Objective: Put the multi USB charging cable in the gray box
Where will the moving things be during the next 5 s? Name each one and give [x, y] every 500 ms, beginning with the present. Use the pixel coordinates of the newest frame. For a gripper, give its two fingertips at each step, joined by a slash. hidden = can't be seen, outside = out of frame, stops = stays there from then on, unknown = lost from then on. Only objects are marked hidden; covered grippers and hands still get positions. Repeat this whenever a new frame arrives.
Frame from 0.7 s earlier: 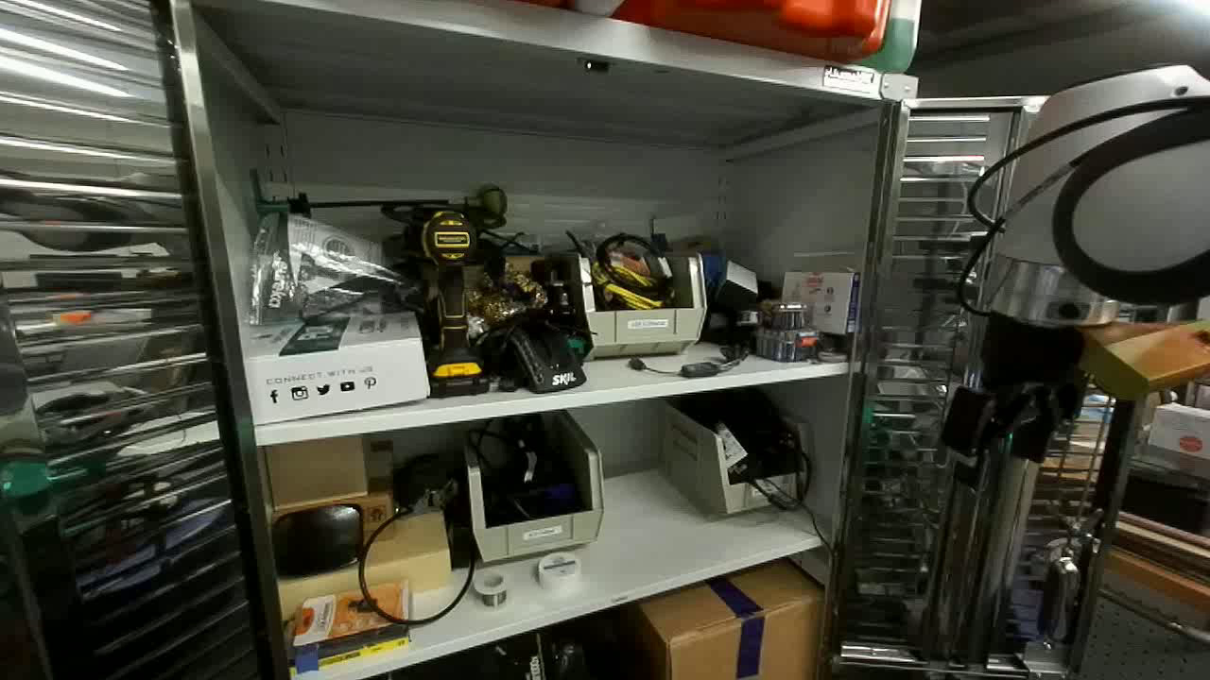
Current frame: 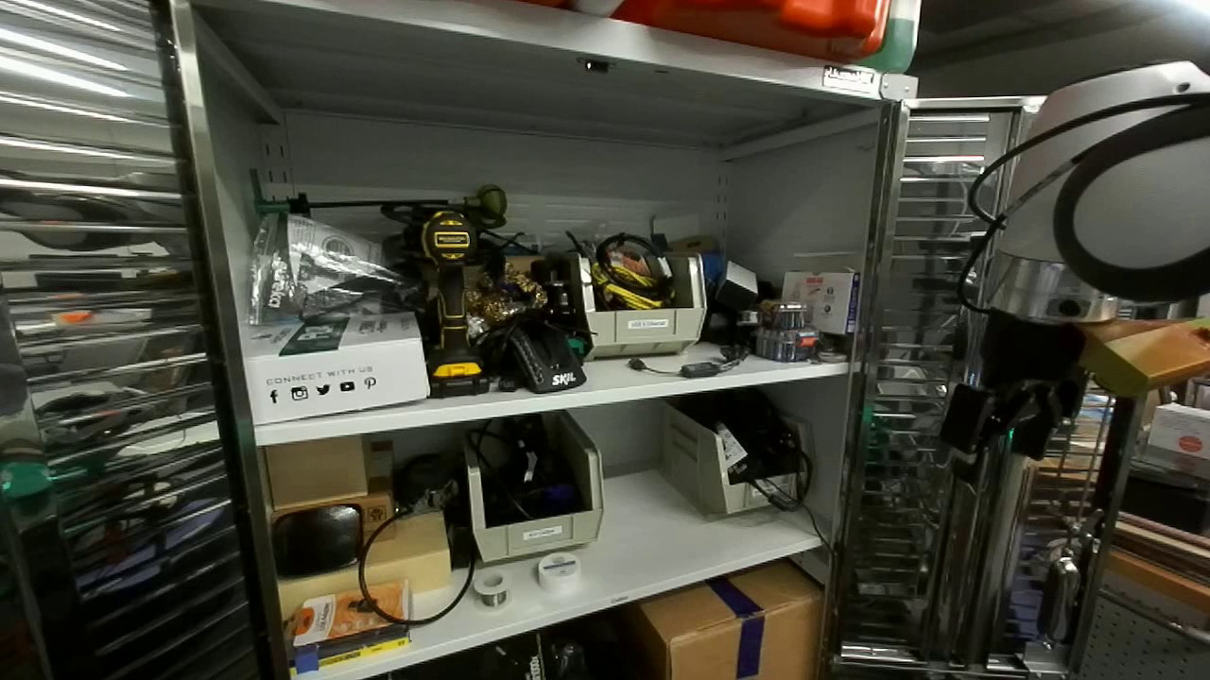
black multi USB charging cable: [694, 366] [694, 366] [694, 366] [694, 366] [694, 366] [694, 366] [694, 366] [700, 372] [701, 372] [700, 376] [707, 337]
gripper: [1026, 455]/[966, 479] [1020, 461]/[957, 482] [916, 454]/[838, 457] [845, 425]/[774, 413] [785, 391]/[727, 372] [744, 374]/[692, 353] [734, 375]/[688, 360] [737, 375]/[720, 372] [734, 374]/[724, 372] [730, 376]/[721, 372] [744, 339]/[735, 333]

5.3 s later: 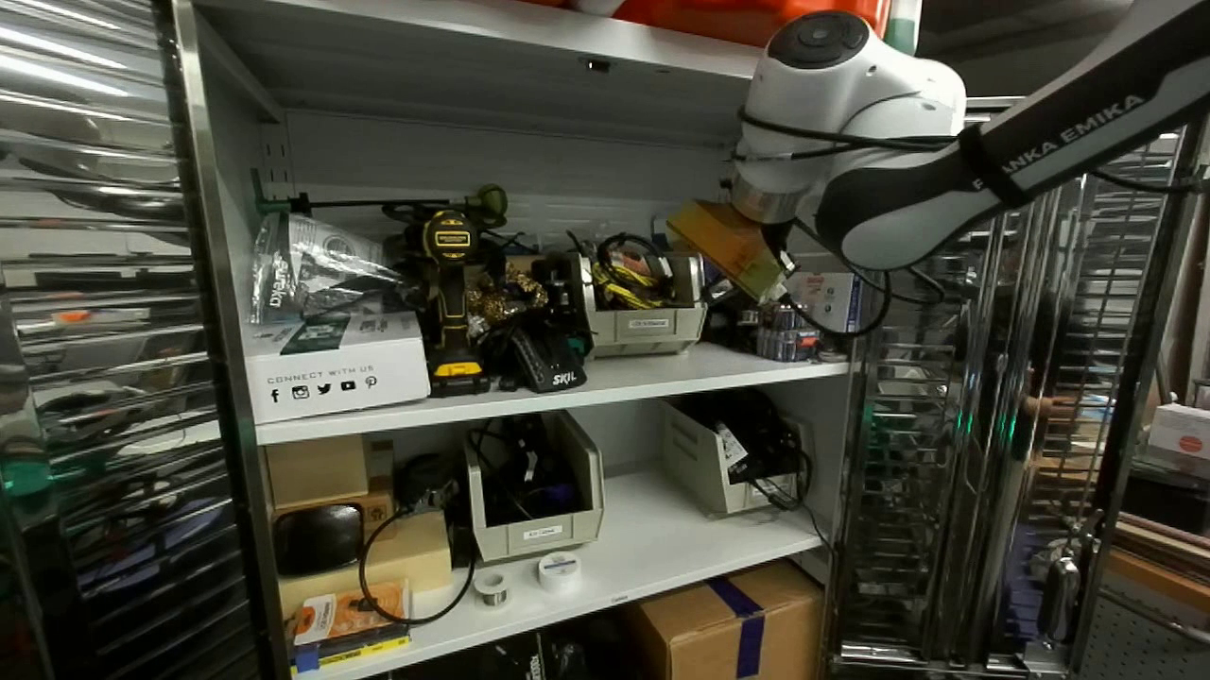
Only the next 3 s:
black multi USB charging cable: [713, 295] [687, 289] [661, 284] [637, 279] stops
gripper: [744, 282]/[736, 276] [703, 238]/[696, 232] [667, 228]/[660, 223] [666, 251]/[651, 244] [681, 215]/[641, 191] [649, 259]/[601, 226] [748, 307]/[681, 281]

